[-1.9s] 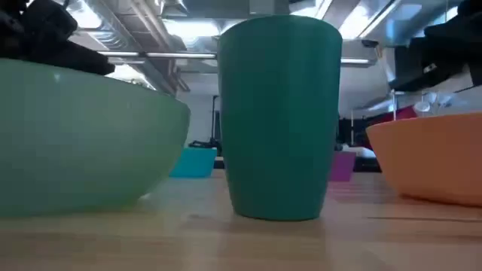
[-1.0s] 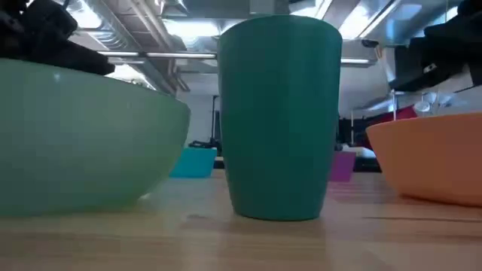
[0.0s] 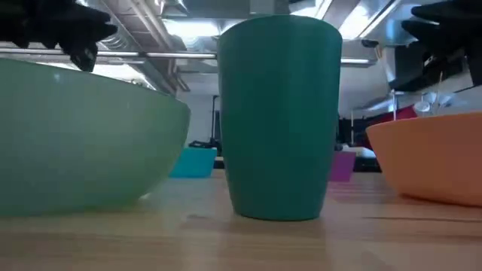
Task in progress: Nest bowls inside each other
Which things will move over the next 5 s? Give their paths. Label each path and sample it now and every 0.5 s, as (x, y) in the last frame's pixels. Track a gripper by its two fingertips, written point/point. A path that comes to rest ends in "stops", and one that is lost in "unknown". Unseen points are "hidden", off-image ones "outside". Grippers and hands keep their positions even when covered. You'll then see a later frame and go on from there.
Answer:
orange bowl: (441, 158) (441, 158) (441, 158) (441, 158) (441, 158) (441, 158) (441, 158) (441, 159) (441, 159) (440, 158) (424, 128)
left gripper: (116, 29)/(89, 71) (120, 0)/(102, 15) (132, 0)/(106, 23) (142, 5)/(107, 29) (138, 16)/(103, 35) (135, 25)/(100, 41) stops
right gripper: (412, 11)/(402, 25) (422, 0)/(426, 19) outside (390, 5)/(422, 5) (357, 44)/(377, 48) (351, 82)/(361, 85) (428, 128)/(435, 122) (424, 137)/(435, 132) (441, 148)/(455, 144) (452, 155)/(461, 152) (421, 122)/(428, 119)

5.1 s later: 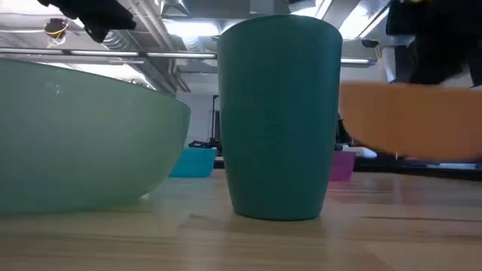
light green bowl: (75, 137) (75, 137) (75, 137) (75, 137) (75, 137) (75, 137) (75, 137) (91, 132) (118, 123) (179, 132) (212, 142)
orange bowl: (420, 120) (351, 20) (278, 0) hidden hidden (120, 20) (99, 40) (82, 78) (115, 100) (178, 124) (212, 135)
tall teal cup: (279, 116) (279, 116) (279, 116) (279, 116) (279, 116) (279, 116) (279, 116) (279, 116) (302, 115) (308, 115) (308, 115)
left gripper: (135, 27)/(99, 42) (137, 21)/(102, 38) (138, 20)/(103, 37) (139, 19)/(104, 36) (139, 19)/(104, 36) (139, 19)/(104, 36) (140, 19)/(105, 36) (144, 21)/(109, 36) (145, 22)/(110, 37) (144, 26)/(108, 39) (143, 27)/(106, 40)
right gripper: (413, 113)/(420, 110) (378, 34)/(386, 39) (311, 21)/(320, 24) (251, 22)/(261, 24) (214, 36)/(225, 44) (189, 59)/(201, 78) (182, 79)/(197, 101) (178, 107)/(196, 120) (192, 128)/(208, 136) (235, 138)/(247, 141) (241, 135)/(258, 138)

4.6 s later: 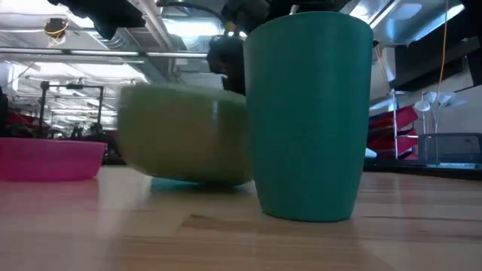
light green bowl: (193, 135) (217, 143) (241, 152) stops
orange bowl: (192, 129) (217, 137) (241, 144) stops
pink bowl: (47, 160) (47, 160) (47, 160) (47, 160) (47, 160) (47, 160) (45, 160) (54, 146) (107, 105) (161, 75) hidden
left gripper: (143, 27)/(107, 40) (143, 27)/(106, 41) (142, 28)/(105, 41) (130, 49)/(96, 61) (105, 73)/(87, 79) (43, 113)/(63, 105) (20, 151)/(32, 146) (36, 147)/(43, 141) (93, 99)/(99, 93) (160, 81)/(166, 76) (188, 111)/(195, 106)
right gripper: (245, 139)/(256, 142) (240, 134)/(258, 137) (235, 128)/(260, 132) (257, 88)/(281, 90) (281, 56)/(303, 56) (303, 58)/(322, 58) (305, 60)/(324, 60) (311, 69)/(330, 69) (325, 92)/(343, 92) (333, 112)/(349, 112) (336, 127)/(352, 127)

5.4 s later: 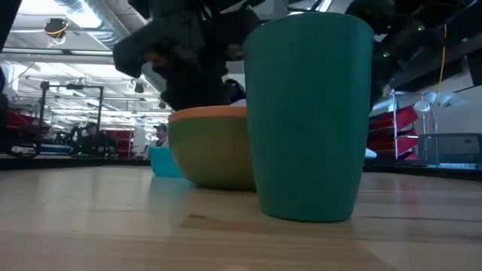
left gripper: (211, 135)/(218, 131) (223, 124)/(230, 120) (235, 113)/(242, 109) (209, 86)/(215, 82) (183, 59)/(187, 55) (167, 44)/(170, 40) (165, 45)/(169, 42) (163, 47)/(167, 44) (159, 53)/(163, 50) (155, 60)/(159, 57) (153, 64)/(157, 61)
right gripper: (339, 139)/(354, 139) (339, 145)/(354, 145) (339, 151)/(354, 151) (340, 156)/(353, 156) (342, 161)/(351, 161) (337, 155)/(344, 155) (322, 130)/(330, 130) (308, 106)/(315, 106) (279, 103)/(287, 102) (247, 106)/(254, 103) (227, 114)/(234, 111)

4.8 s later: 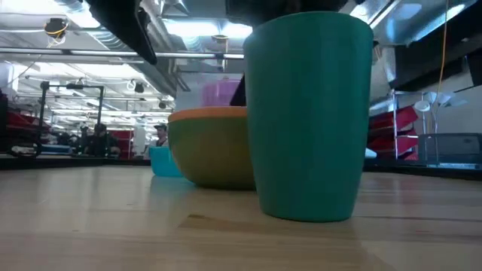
purple bowl: (238, 100) (236, 120) hidden hidden hidden hidden hidden hidden hidden hidden hidden
turquoise bowl: (183, 162) (183, 162) (183, 162) (183, 162) (183, 162) (183, 162) (176, 160) (166, 148) (169, 103) (199, 77) (218, 95)
left gripper: (153, 65)/(157, 61) (154, 64)/(157, 60) (154, 64)/(157, 60) (142, 101)/(153, 98) (144, 132)/(157, 131) (152, 143)/(164, 142) (153, 154)/(163, 151) (153, 157)/(159, 152) (159, 107)/(165, 102) (185, 84)/(190, 78) (197, 106)/(203, 101)
right gripper: (227, 107)/(235, 104) (226, 124)/(233, 122) (212, 113)/(241, 117) (234, 69)/(257, 74) (257, 59)/(275, 61) (301, 89)/(316, 89) (329, 120)/(344, 120) (335, 140)/(350, 140) stops

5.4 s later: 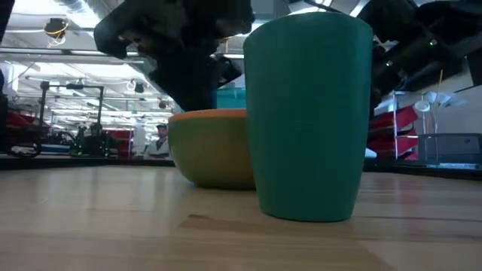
tall teal cup: (308, 115) (308, 115) (308, 115) (308, 115) (308, 115) (308, 115) (308, 115) (309, 115) (327, 115) (344, 126) (349, 136)
left gripper: (207, 125)/(214, 120) (209, 126)/(218, 121) (202, 116)/(220, 116) (188, 96)/(208, 101) (181, 83)/(190, 82) (182, 90)/(187, 86) (179, 99)/(184, 95) (179, 99)/(184, 95) (179, 99)/(184, 95) (178, 100)/(182, 96) (175, 102)/(180, 98)
right gripper: (335, 142)/(350, 142) (335, 142)/(350, 142) (335, 142)/(350, 142) (335, 132)/(350, 132) (328, 105)/(345, 105) (320, 89)/(341, 91) (316, 79)/(339, 83) (321, 83)/(332, 86) (337, 81)/(347, 84) (338, 95)/(347, 98) (331, 109)/(340, 111)

